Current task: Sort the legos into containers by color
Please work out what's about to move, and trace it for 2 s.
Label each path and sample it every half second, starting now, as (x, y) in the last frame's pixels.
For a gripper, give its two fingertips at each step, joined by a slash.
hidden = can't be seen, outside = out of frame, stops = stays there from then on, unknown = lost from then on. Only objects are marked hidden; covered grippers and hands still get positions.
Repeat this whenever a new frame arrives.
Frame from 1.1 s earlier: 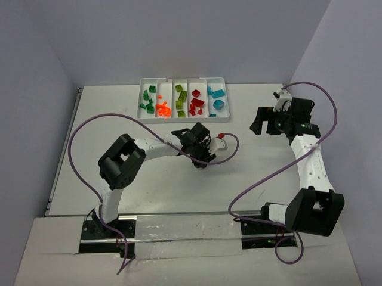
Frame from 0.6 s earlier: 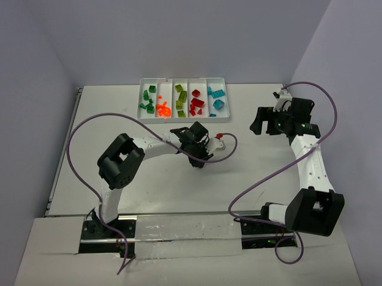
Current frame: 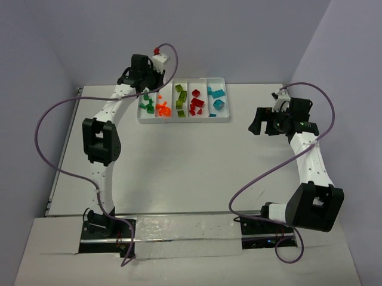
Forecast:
robot's left gripper: (161, 85)/(163, 86) (160, 88)/(162, 89) (158, 85)/(167, 90) (144, 85)/(160, 91) (118, 122)/(138, 125)
robot's right gripper: (250, 128)/(267, 127) (249, 130)/(266, 129) (248, 128)/(265, 128) (241, 126)/(258, 122) (245, 139)/(264, 135)

